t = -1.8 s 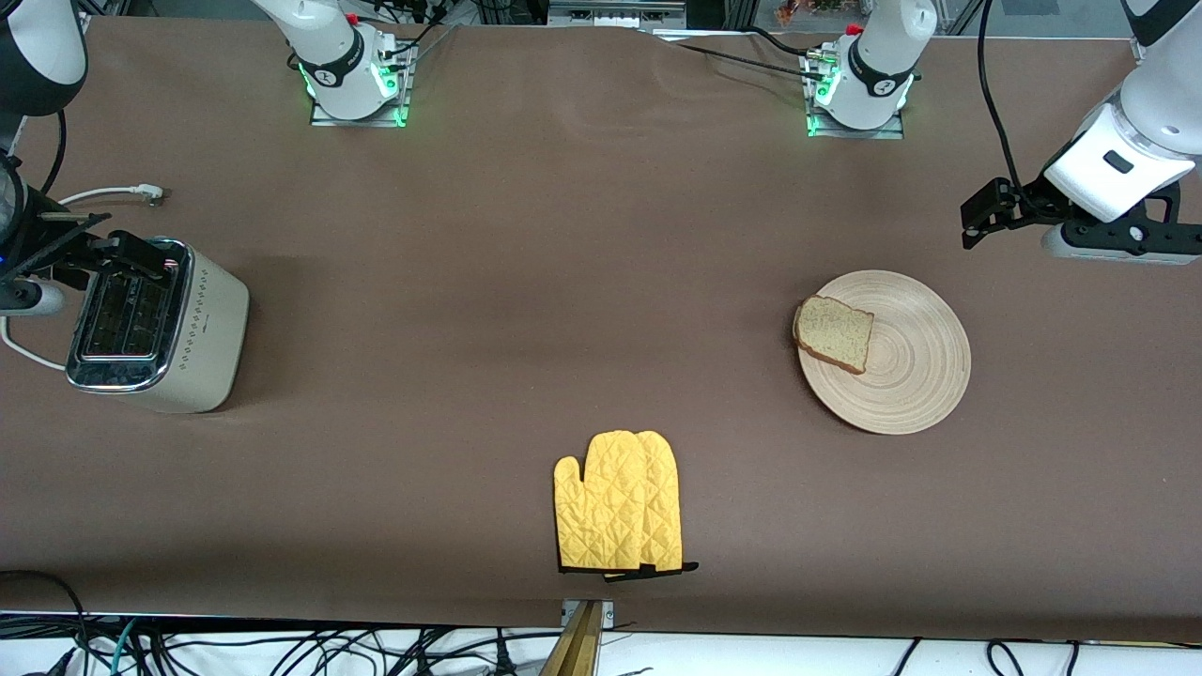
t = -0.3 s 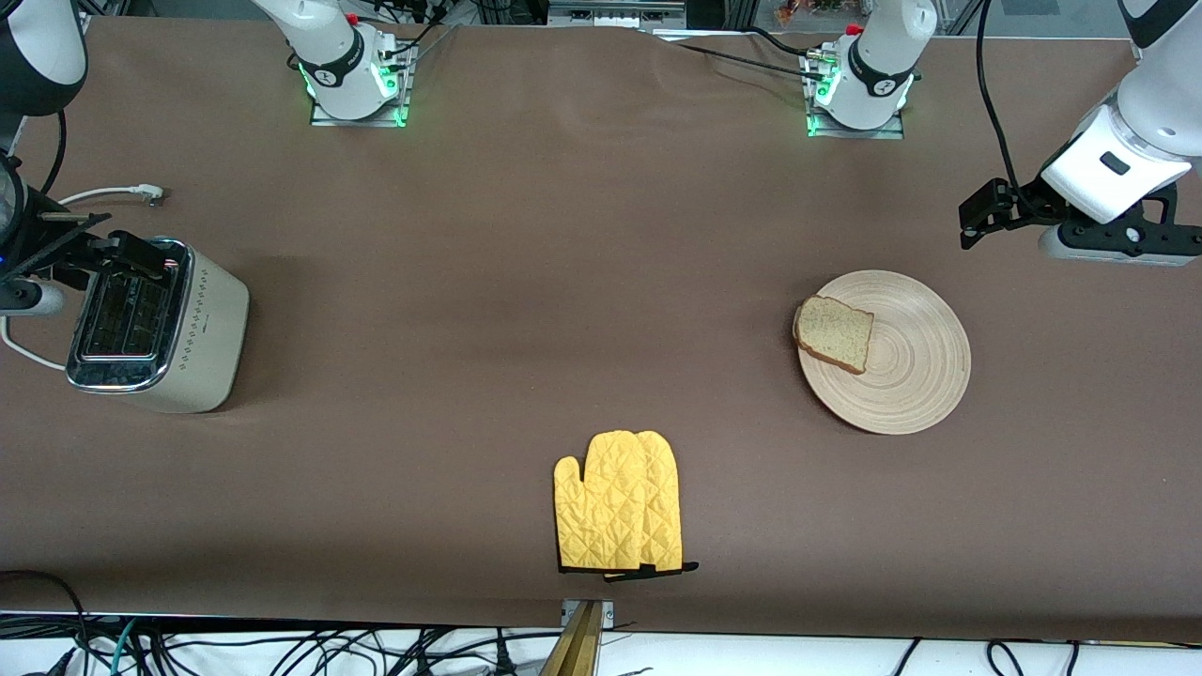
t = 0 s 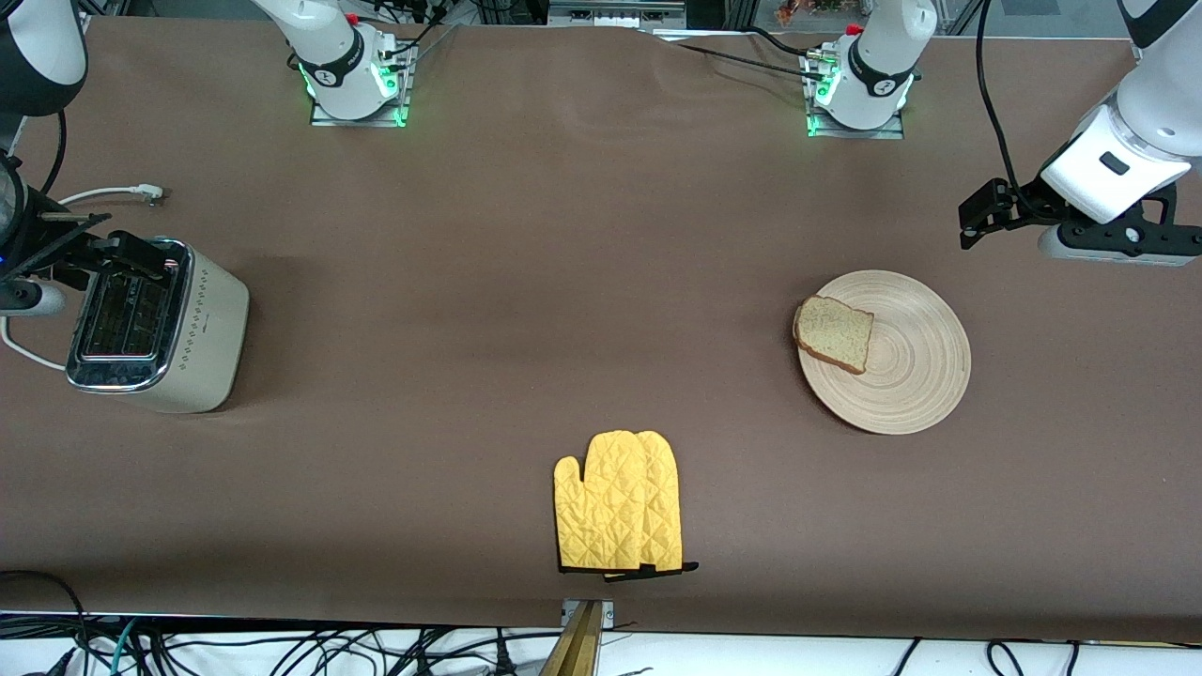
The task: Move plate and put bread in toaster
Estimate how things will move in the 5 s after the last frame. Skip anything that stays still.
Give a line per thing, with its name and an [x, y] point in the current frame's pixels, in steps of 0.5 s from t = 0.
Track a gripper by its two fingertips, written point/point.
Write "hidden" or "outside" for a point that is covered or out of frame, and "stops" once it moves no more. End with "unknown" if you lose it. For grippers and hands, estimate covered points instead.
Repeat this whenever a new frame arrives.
round wooden plate: [883, 351] [883, 351] [883, 351] [883, 351] [883, 351] [883, 351] [883, 351] [883, 351] [883, 351] [883, 351] [829, 359]
slice of bread: [834, 332] [834, 332] [834, 332] [834, 332] [834, 332] [834, 332] [834, 332] [834, 332] [834, 332] [834, 332] [780, 340]
robot's left gripper: [966, 242]/[1042, 248] [965, 243]/[1041, 248] [965, 244]/[1040, 249] [965, 244]/[1040, 249] [966, 243]/[1040, 248] [1037, 280]/[1099, 283] [1004, 319]/[1039, 327] [988, 332]/[1007, 348] [961, 342]/[971, 357] [940, 342]/[944, 349] [935, 341]/[935, 343]

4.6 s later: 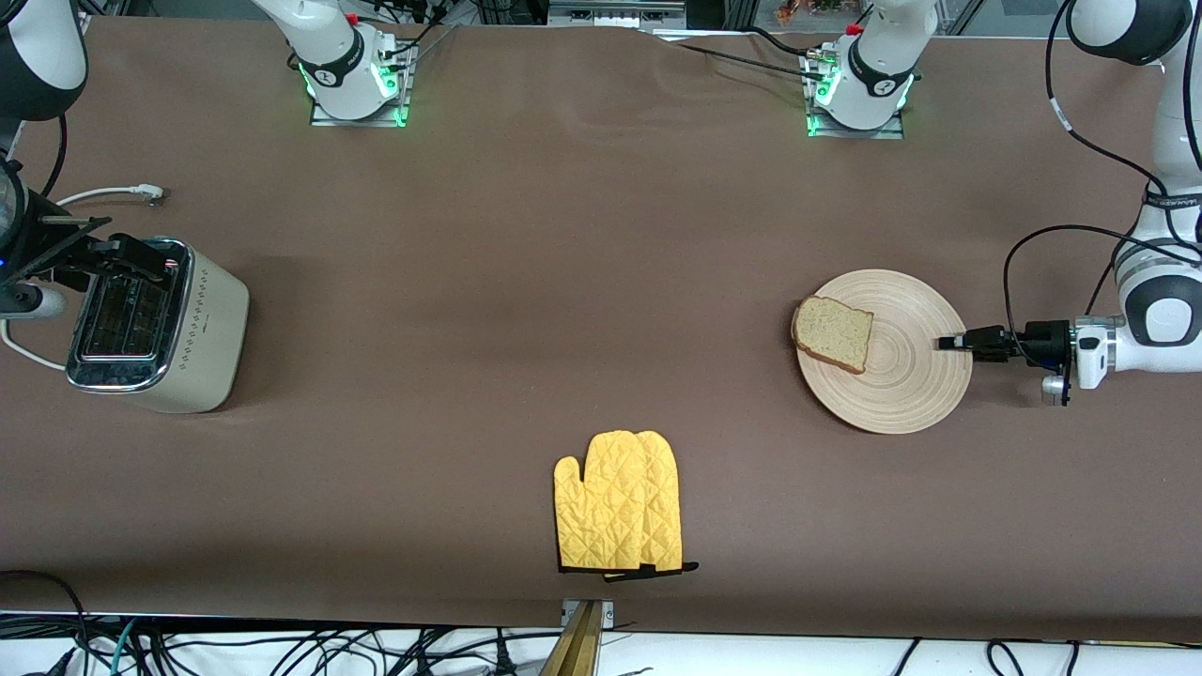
round wooden plate: [883, 351] [814, 361] [745, 371] [660, 358] [633, 348] [616, 342] stops
slice of bread: [834, 332] [765, 342] [696, 352] [615, 338] [590, 327] [575, 321] stops
robot's left gripper: [940, 343]/[943, 348] [930, 342]/[930, 343] [849, 363]/[849, 364] [727, 357]/[728, 358] [680, 344]/[682, 345] [679, 344]/[687, 354] [724, 339]/[748, 363] [794, 341]/[837, 367] [910, 292]/[979, 313] [993, 243]/[1071, 252] [976, 239]/[1052, 250]
robot's right gripper: [91, 285]/[165, 284] [91, 285]/[165, 284] [94, 286]/[166, 286] [93, 287]/[166, 287] [106, 292]/[178, 291] [124, 298]/[194, 296] [240, 308]/[293, 302] [374, 316]/[409, 317] [486, 293]/[516, 301] [517, 285]/[546, 296] [517, 285]/[547, 297]

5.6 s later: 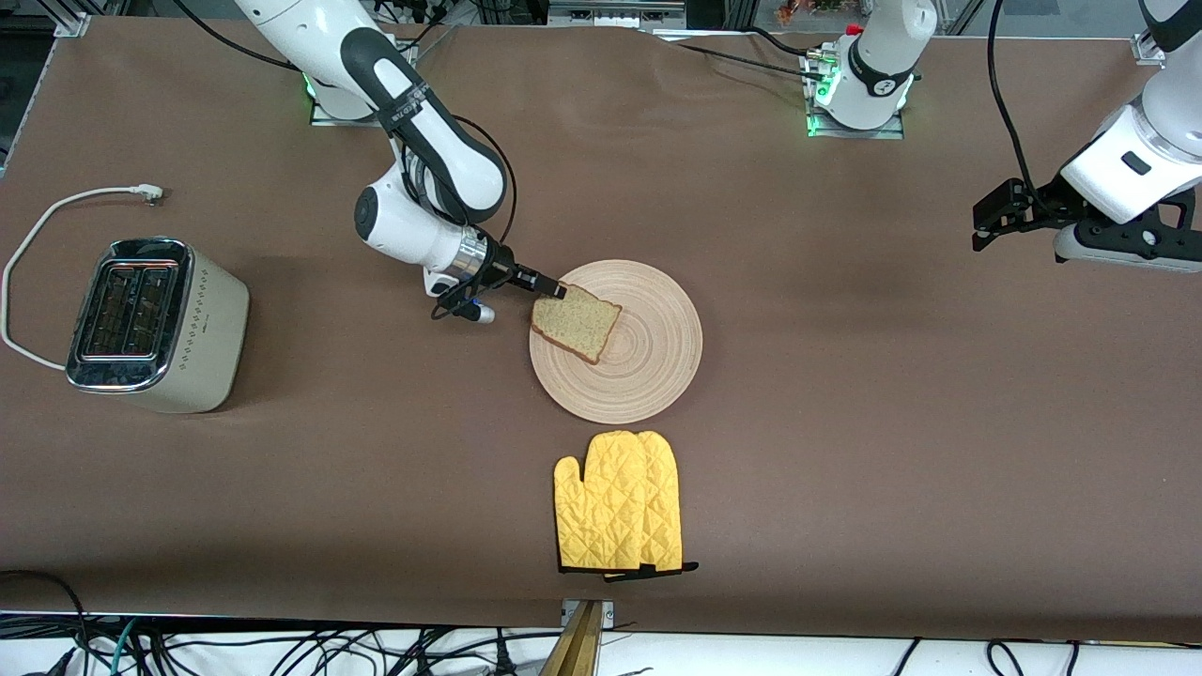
slice of bread: [575, 321] [575, 321] [575, 321] [577, 322] [576, 325] [566, 333] [562, 337] [533, 332] [496, 324] [422, 308] [268, 280]
robot's right gripper: [540, 285]/[562, 292] [541, 292]/[563, 299] [530, 300]/[552, 308] [537, 300]/[553, 305] [544, 302]/[547, 303] [535, 311]/[537, 312] [526, 320]/[528, 321] [525, 321]/[528, 321] [498, 316]/[500, 316] [396, 296]/[399, 296] [223, 267]/[227, 267]

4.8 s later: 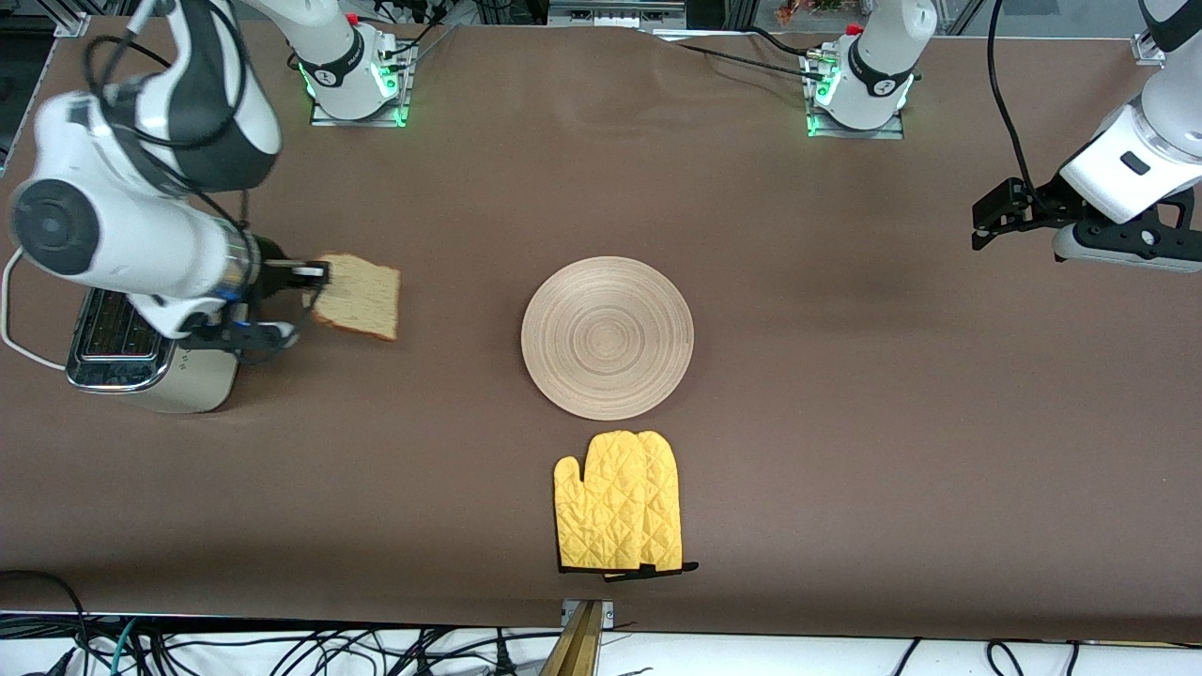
slice of bread: [355, 297] [177, 262] [135, 274] [100, 287] [70, 299] [74, 300] [78, 300] [83, 314] [92, 318] [101, 315] [101, 315]
robot's right gripper: [312, 281]/[316, 281] [134, 247]/[138, 248] [21, 230]/[27, 232] outside/[5, 266] [27, 285]/[32, 286] [42, 291]/[47, 291] [36, 287]/[41, 287] [44, 308]/[49, 308] [56, 320]/[76, 321] [19, 318]/[95, 321] [114, 326]/[181, 319]

